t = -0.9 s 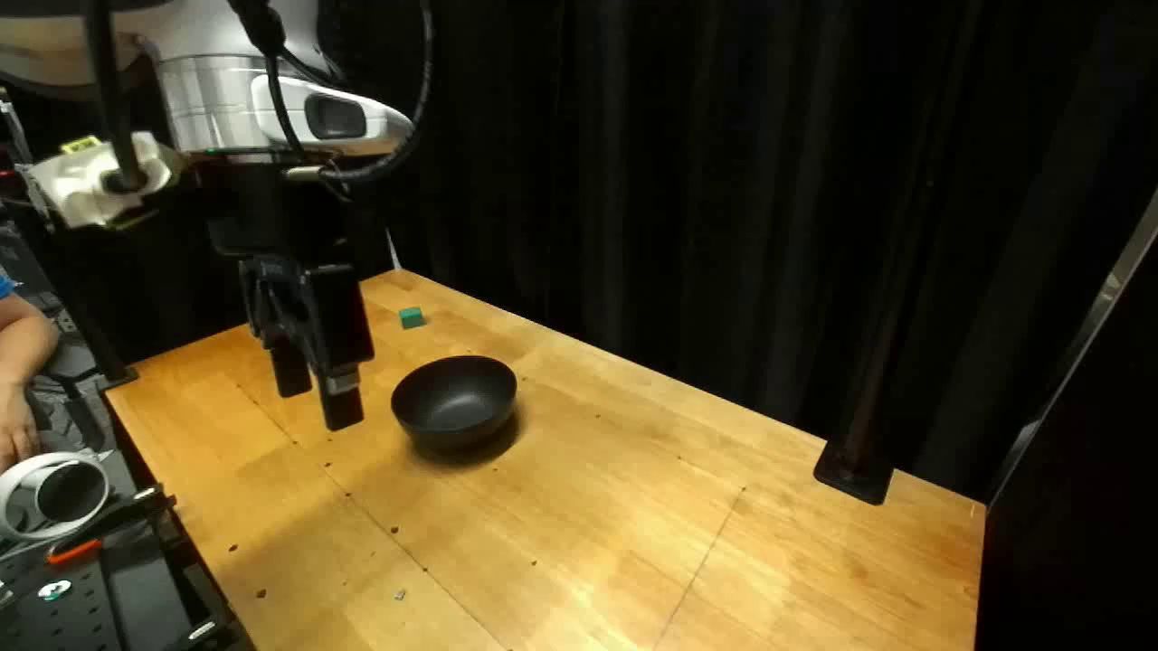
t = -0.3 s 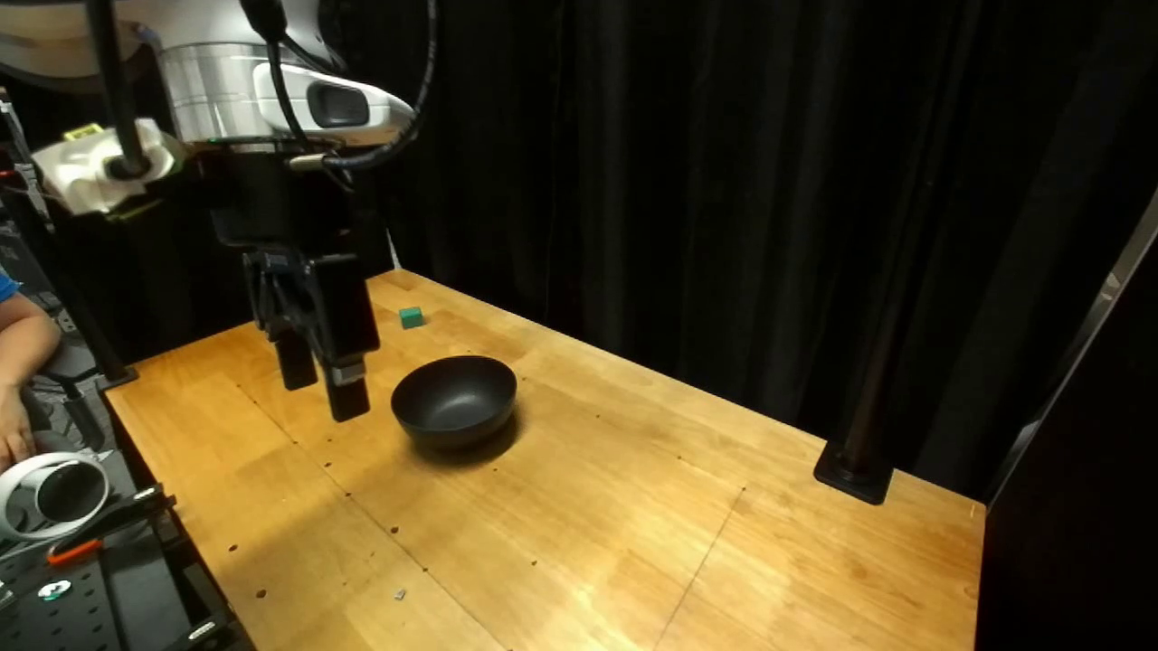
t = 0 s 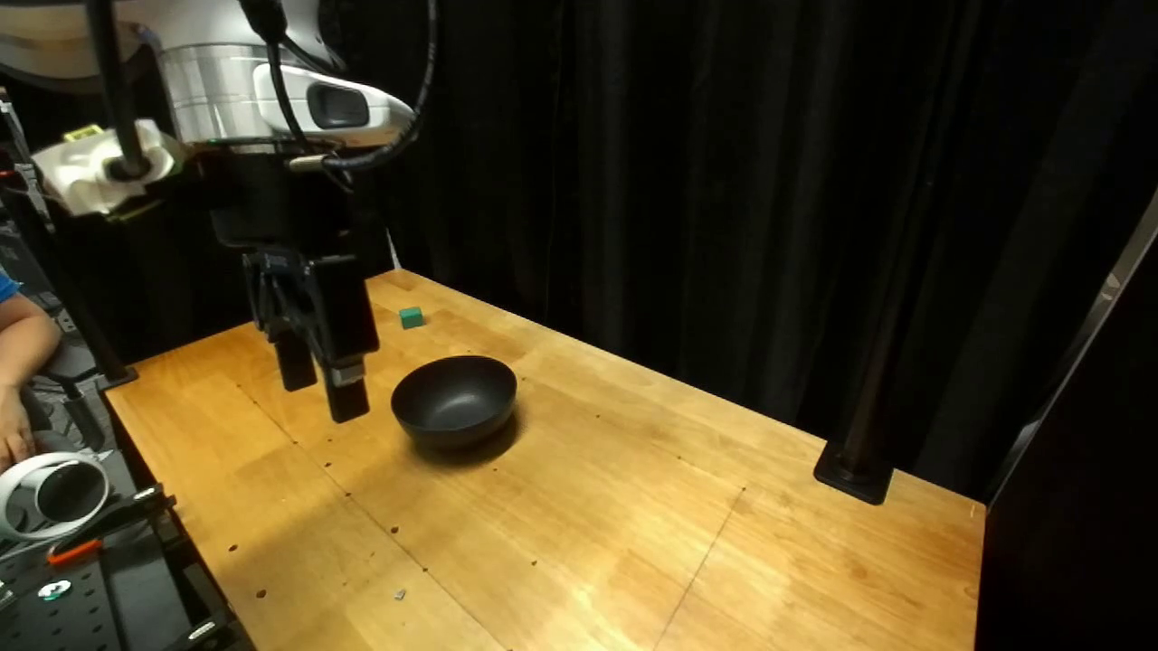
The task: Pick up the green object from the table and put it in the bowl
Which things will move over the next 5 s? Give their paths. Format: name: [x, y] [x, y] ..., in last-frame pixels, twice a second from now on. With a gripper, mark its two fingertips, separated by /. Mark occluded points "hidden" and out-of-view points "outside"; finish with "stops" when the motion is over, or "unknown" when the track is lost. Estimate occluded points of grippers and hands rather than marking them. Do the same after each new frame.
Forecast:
gripper: [352, 417]/[304, 390] [289, 408]/[249, 379] [269, 353]/[237, 327] [271, 347]/[240, 323] [278, 353]/[247, 328] [336, 347]/[304, 329] [356, 325]/[328, 312] [402, 301]/[377, 295] [419, 313]/[398, 307] [421, 317]/[412, 313] [425, 312]/[416, 308]

